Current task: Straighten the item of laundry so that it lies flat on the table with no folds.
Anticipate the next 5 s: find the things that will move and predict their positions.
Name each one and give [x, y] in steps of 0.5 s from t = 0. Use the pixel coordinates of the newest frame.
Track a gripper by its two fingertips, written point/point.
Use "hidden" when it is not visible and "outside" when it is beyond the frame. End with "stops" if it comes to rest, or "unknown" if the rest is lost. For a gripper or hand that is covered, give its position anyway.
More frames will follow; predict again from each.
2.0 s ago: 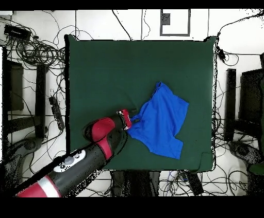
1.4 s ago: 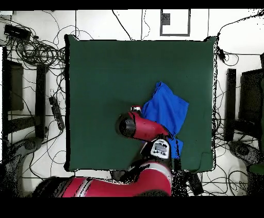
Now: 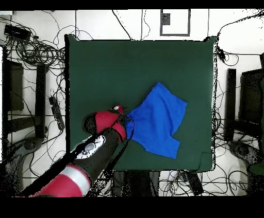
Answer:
blue T-shirt: [157, 122] [151, 123] [149, 123] [148, 123] [146, 123] [142, 123] [138, 123] [137, 123] [137, 123] [140, 125] [140, 126]
gripper: [127, 109]/[129, 116] [125, 110]/[126, 118] [123, 110]/[124, 118] [122, 110]/[123, 118] [120, 110]/[120, 118] [116, 111]/[116, 118] [110, 115]/[111, 122] [111, 115]/[112, 122] [112, 116]/[113, 123] [123, 132]/[123, 140] [128, 135]/[128, 143]

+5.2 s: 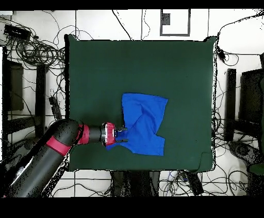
blue T-shirt: [140, 126] [140, 126] [140, 126] [140, 126] [140, 126] [140, 126] [140, 126] [141, 125] [144, 123] [146, 119] [146, 119]
gripper: [129, 129]/[129, 137] [133, 123]/[135, 131] [150, 121]/[152, 129] [164, 119]/[165, 126] [165, 110]/[167, 118] [161, 103]/[163, 111] [159, 98]/[161, 106] [163, 96]/[165, 103] [166, 94]/[169, 101] [172, 91]/[176, 97] [179, 91]/[184, 96]

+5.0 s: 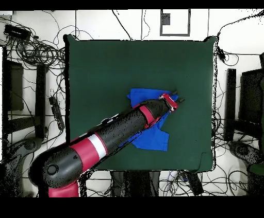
blue T-shirt: [146, 119] [146, 119] [146, 119] [146, 119] [146, 119] [146, 119] [146, 119] [146, 119] [147, 116] [149, 112] [149, 112]
gripper: [178, 91]/[184, 97] [184, 89]/[190, 94] [188, 93]/[194, 98] [190, 98]/[193, 105] [174, 91]/[176, 98] [154, 90]/[156, 98] [140, 97]/[142, 104] [141, 97]/[142, 105] [144, 91]/[145, 99] [154, 81]/[153, 89] [152, 80]/[153, 88]

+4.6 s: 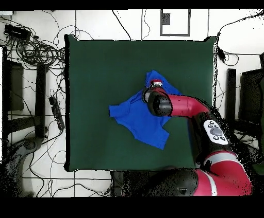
gripper: [155, 80]/[155, 88] [150, 81]/[152, 89] [146, 98]/[149, 106] [155, 97]/[158, 106] [166, 100]/[168, 109] [153, 105]/[155, 114] [135, 112]/[137, 120] [134, 114]/[135, 122] [137, 111]/[137, 119] [149, 101]/[147, 109] [155, 90]/[152, 99]

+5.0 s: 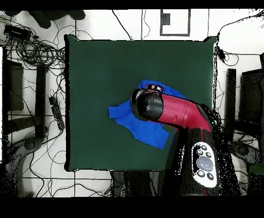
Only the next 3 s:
gripper: [155, 93]/[152, 101] [144, 91]/[143, 100] [124, 102]/[125, 110] [134, 112]/[134, 120] [138, 109]/[138, 117] [137, 104]/[136, 112] [127, 104]/[125, 112]

